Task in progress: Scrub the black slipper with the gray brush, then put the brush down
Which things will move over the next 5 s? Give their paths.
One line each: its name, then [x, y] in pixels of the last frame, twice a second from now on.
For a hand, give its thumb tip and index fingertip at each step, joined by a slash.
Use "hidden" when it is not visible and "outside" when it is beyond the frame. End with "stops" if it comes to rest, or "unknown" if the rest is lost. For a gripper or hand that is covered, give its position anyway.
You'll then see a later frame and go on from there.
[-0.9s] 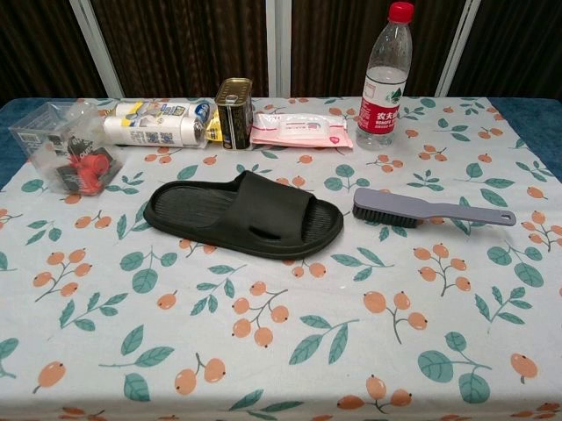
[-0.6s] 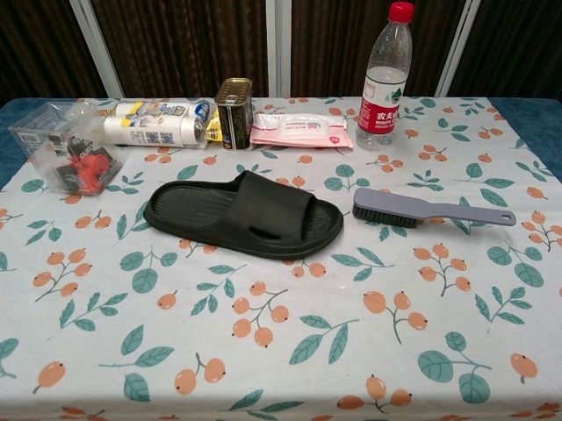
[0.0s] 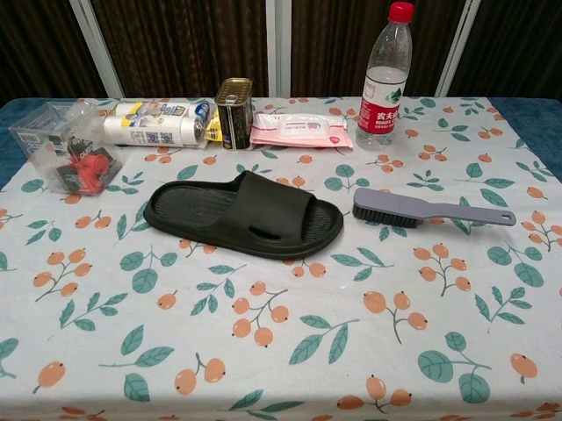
gray brush: [427, 209] [427, 209] [424, 205] [426, 208] [426, 208] [428, 208] [426, 201] [432, 147] [434, 80] [412, 82] [392, 108]
left robot hand: outside outside outside outside outside outside outside outside [4, 158]/[64, 50] [115, 199]/[177, 123] [158, 227]/[215, 166]
right robot hand: outside [496, 234]/[452, 148] [458, 214]/[418, 139] [464, 227]/[427, 182] [457, 232]/[432, 194] [450, 238]/[432, 199] [436, 219]/[427, 192] [435, 166]/[433, 147] [440, 111]/[441, 92] [420, 110]/[420, 91] [401, 132]/[400, 113]

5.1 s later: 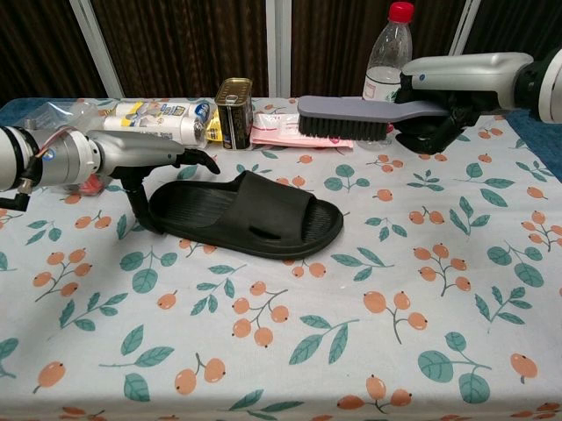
gray brush: [388, 113] [337, 161] [322, 186] [316, 170] [318, 192] [328, 165] [328, 206] [402, 158] [441, 183] [442, 205] [441, 204]
left robot hand: [162, 232]/[218, 172] [170, 232]/[214, 181] [171, 232]/[213, 183] [172, 229]/[215, 182] [172, 228]/[214, 181] [173, 228]/[217, 181] [172, 229]/[216, 182] [166, 218]/[223, 148] [115, 162]/[163, 76] [83, 162]/[133, 75] outside
right robot hand: [397, 138]/[396, 118] [348, 174]/[344, 156] [337, 198]/[329, 179] [329, 183]/[322, 163] [331, 205]/[323, 184] [340, 177]/[334, 159] [339, 219]/[332, 197] [407, 175]/[407, 154] [451, 196]/[448, 177] [468, 217]/[420, 160] outside

